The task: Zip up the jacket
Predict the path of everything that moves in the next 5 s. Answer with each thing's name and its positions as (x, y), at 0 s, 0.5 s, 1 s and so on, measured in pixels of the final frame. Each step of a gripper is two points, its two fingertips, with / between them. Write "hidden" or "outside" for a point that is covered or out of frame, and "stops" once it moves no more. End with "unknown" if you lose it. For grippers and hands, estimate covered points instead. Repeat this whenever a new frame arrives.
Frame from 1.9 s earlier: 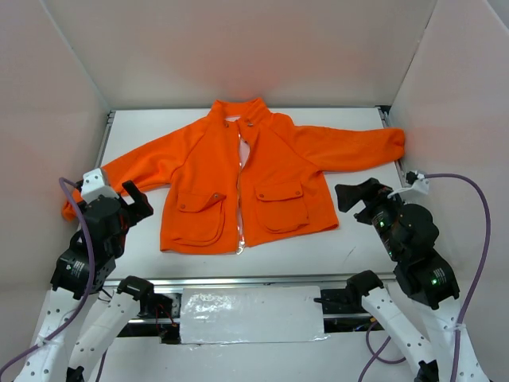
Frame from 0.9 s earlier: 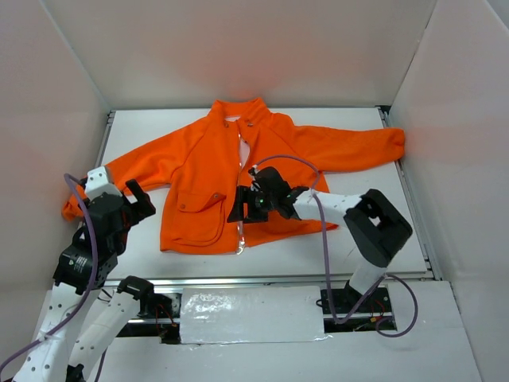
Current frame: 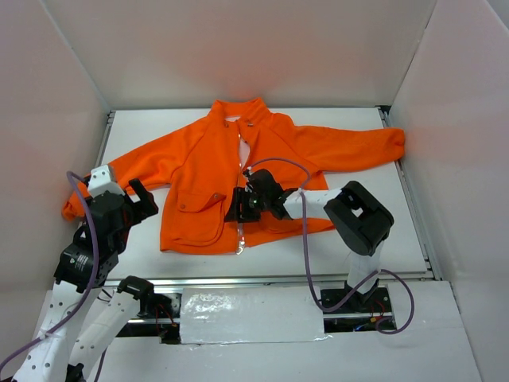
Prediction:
robot's left gripper: (121, 206)/(151, 194) (122, 206)/(151, 194) (171, 215)/(193, 210) (207, 239)/(222, 237) (210, 235)/(224, 233) (213, 232)/(225, 230) (217, 233)/(225, 232) (218, 236)/(226, 235) (221, 236)/(224, 236) stops
robot's right gripper: (224, 220)/(235, 221) (230, 228)/(230, 228) (221, 213)/(221, 213) (219, 212)/(219, 212) (220, 214)/(220, 214) (219, 214)/(219, 214) (219, 214)/(219, 214) (219, 215)/(219, 215) (217, 218)/(217, 218) (214, 219)/(220, 222) (223, 234)/(225, 235)

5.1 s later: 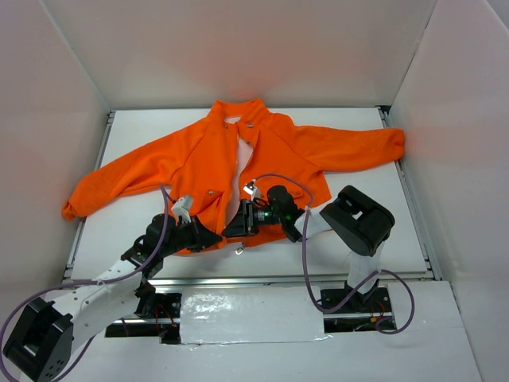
robot's left gripper: (221, 237)/(221, 237) (223, 236)/(223, 236) (220, 236)/(226, 236) (222, 237)/(226, 237) (223, 237)/(225, 238) (222, 239)/(226, 240) (223, 241)/(227, 242) (225, 242)/(225, 242) (225, 241)/(225, 241) (217, 236)/(217, 236) (205, 224)/(205, 224)
robot's right gripper: (222, 234)/(226, 235) (223, 233)/(223, 233) (223, 232)/(223, 232) (223, 232)/(223, 232) (223, 232)/(223, 232) (225, 235)/(225, 235) (225, 236)/(225, 236) (224, 235)/(226, 236) (226, 238)/(226, 239) (231, 228)/(242, 230) (248, 241)/(263, 238)

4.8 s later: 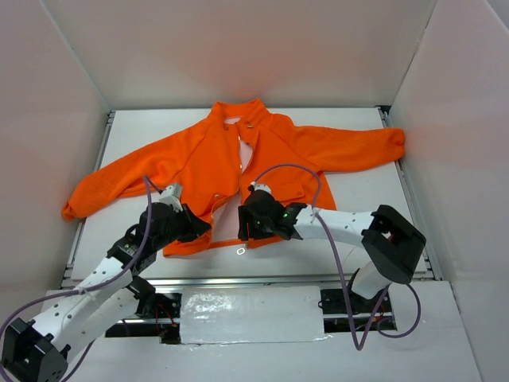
robot's left gripper: (209, 225)/(209, 225) (199, 220)/(199, 220) (198, 221)/(198, 221) (198, 221)/(198, 221) (199, 223)/(199, 223) (203, 225)/(203, 225) (215, 217)/(215, 217) (225, 219)/(225, 219) (229, 217)/(229, 217) (231, 221)/(231, 221) (232, 221)/(232, 221)
robot's right gripper: (240, 236)/(256, 234) (253, 245)/(267, 240) (248, 243)/(261, 239) (249, 245)/(261, 241) (254, 243)/(254, 243) (250, 241)/(250, 241) (249, 231)/(249, 231) (246, 230)/(246, 230) (246, 230)/(246, 230) (244, 226)/(244, 226) (245, 225)/(245, 225)

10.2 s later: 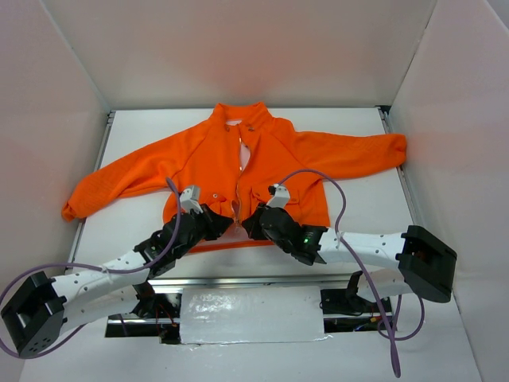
robot's left gripper: (231, 219)/(231, 219) (232, 220)/(232, 220) (236, 222)/(236, 222) (237, 228)/(237, 228) (237, 239)/(237, 239) (237, 245)/(237, 245) (239, 245)/(239, 245) (241, 243)/(241, 243) stops
robot's right gripper: (244, 223)/(244, 223) (245, 222)/(245, 222) (246, 222)/(246, 222) (247, 224)/(247, 224) (246, 234)/(246, 234) (247, 241)/(247, 241) (236, 243)/(250, 240) (239, 248)/(256, 245) (236, 251)/(251, 249) (234, 254)/(248, 252) (235, 256)/(248, 254)

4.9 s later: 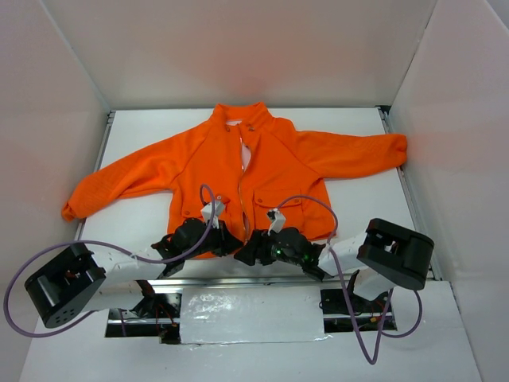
robot's right gripper: (235, 255)/(248, 253) (233, 255)/(246, 252) (237, 253)/(248, 251) (237, 251)/(247, 249) (239, 250)/(246, 248) (241, 248)/(245, 248) (241, 245)/(247, 245) (242, 244)/(245, 245) (244, 243)/(245, 243) (238, 236)/(246, 236) (244, 247)/(254, 246)

